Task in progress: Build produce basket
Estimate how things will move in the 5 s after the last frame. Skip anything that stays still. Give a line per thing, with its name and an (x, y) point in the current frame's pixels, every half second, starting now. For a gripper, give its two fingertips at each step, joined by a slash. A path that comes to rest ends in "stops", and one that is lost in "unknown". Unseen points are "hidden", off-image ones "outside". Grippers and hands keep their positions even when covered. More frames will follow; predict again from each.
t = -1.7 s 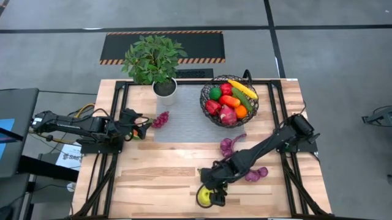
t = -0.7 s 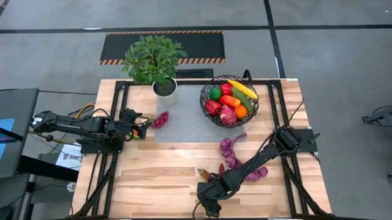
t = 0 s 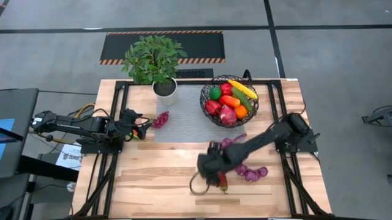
robot's right gripper: (205, 173)/(207, 158) (212, 116)/(218, 103) (215, 97)/(221, 86) (211, 103)/(217, 92) (213, 103)/(219, 91) (212, 96)/(219, 83) (200, 113)/(204, 98) (183, 147)/(185, 130) (174, 141)/(177, 125) (206, 166)/(212, 151) (203, 176)/(210, 162)

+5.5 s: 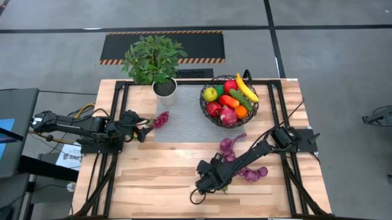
red chili pepper: hidden hidden (192, 153) (173, 159) (203, 151) (208, 128) (213, 105) (213, 109) (214, 113) stops
robot's left gripper: (145, 120)/(153, 128) (145, 120)/(153, 127) (146, 121)/(153, 129) (146, 120)/(153, 128) (146, 120)/(153, 128) (145, 119)/(153, 127) (145, 119)/(153, 127) (145, 119)/(153, 127) (148, 120)/(156, 130) (133, 121)/(144, 128) (130, 128)/(143, 132)
robot's right gripper: (205, 174)/(211, 164) (203, 168)/(205, 163) (186, 152)/(189, 147) (166, 161)/(167, 153) (193, 152)/(193, 143) (212, 100)/(216, 95) (209, 105)/(214, 100) (206, 106)/(213, 99) (202, 110)/(208, 100) (202, 118)/(206, 107) (202, 120)/(207, 109)

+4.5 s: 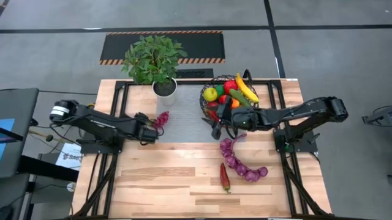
watermelon slice: hidden hidden (139, 136) (150, 150) (155, 158) (154, 157) (166, 150) (177, 145) (179, 145) (180, 145) (186, 146)
robot's left gripper: (133, 121)/(144, 128) (130, 128)/(143, 132) (136, 134)/(149, 139) (155, 157)/(166, 165) (168, 144)/(177, 155) (138, 154)/(150, 161) (154, 151)/(165, 157) (181, 143)/(188, 152) (153, 137)/(161, 145) stops
robot's right gripper: (202, 118)/(206, 107) (202, 120)/(207, 109) (204, 125)/(207, 113) (203, 125)/(207, 113) (203, 135)/(206, 123) (203, 137)/(206, 125) (203, 139)/(206, 127) (193, 144)/(197, 133) (180, 144)/(184, 134) (169, 147)/(175, 137) (180, 151)/(186, 143)

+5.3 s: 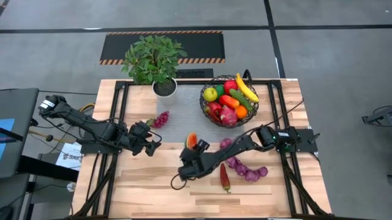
watermelon slice: (191, 146) (191, 146) (192, 136) (207, 107) (227, 92) (230, 90) (228, 90) (226, 92) stops
robot's left gripper: (153, 136)/(161, 144) (153, 134)/(161, 143) (153, 134)/(161, 143) (153, 134)/(161, 143) (153, 133)/(161, 142) (153, 133)/(161, 142) (150, 131)/(159, 139) (148, 121)/(158, 129) (147, 117)/(157, 124) (156, 129)/(163, 137) (162, 131)/(168, 139)
robot's right gripper: (187, 155)/(193, 147) (189, 154)/(192, 150) (187, 149)/(189, 145) (204, 117)/(207, 112) (226, 99)/(230, 95) (219, 96)/(224, 93) (216, 97)/(224, 92) (213, 98)/(221, 92) (209, 103)/(217, 95) (209, 118)/(216, 111) (202, 136)/(208, 127)

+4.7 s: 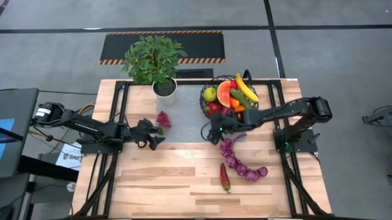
bunch of purple grapes: (163, 122) (164, 121) (164, 121) (165, 121) (165, 122) (165, 122) (165, 122) (165, 122) (166, 121) (168, 124) (171, 127)
robot's left gripper: (159, 131)/(165, 138) (162, 130)/(169, 137) (161, 130)/(166, 134) (166, 130)/(167, 131) (170, 134)/(170, 134) (173, 134)/(173, 135) (166, 121)/(172, 131) (166, 125)/(171, 134) (169, 131)/(169, 131) (176, 135)/(176, 135) (184, 138)/(184, 138)
robot's right gripper: (208, 130)/(215, 122) (199, 134)/(205, 126) (199, 136)/(205, 127) (198, 136)/(205, 127) (199, 134)/(205, 126) (199, 135)/(205, 126) (199, 135)/(205, 126) (200, 137)/(206, 128) (200, 139)/(206, 130) (200, 142)/(206, 132) (202, 151)/(206, 140)

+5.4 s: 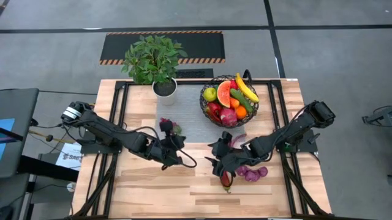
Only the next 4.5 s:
red chili pepper: (225, 178) (225, 178) (225, 178) (225, 178) (225, 178) (225, 178) (225, 178) hidden hidden (216, 174)
string of purple onions: (238, 161) (238, 161) (238, 161) (238, 161) (238, 161) (238, 158) (238, 155) stops
robot's left gripper: (186, 137)/(186, 137) (175, 126)/(179, 134) (172, 123)/(176, 133) (174, 129)/(174, 129) (174, 130)/(174, 130) (175, 130)/(175, 130) (177, 131)/(177, 131) stops
robot's right gripper: (204, 156)/(208, 145) (205, 156)/(209, 145) (207, 156)/(212, 145) (214, 180)/(219, 171) (226, 187)/(233, 181) (222, 184)/(230, 179) (223, 178)/(232, 174) (223, 180)/(232, 176) (226, 180)/(233, 177) (221, 185)/(225, 182)

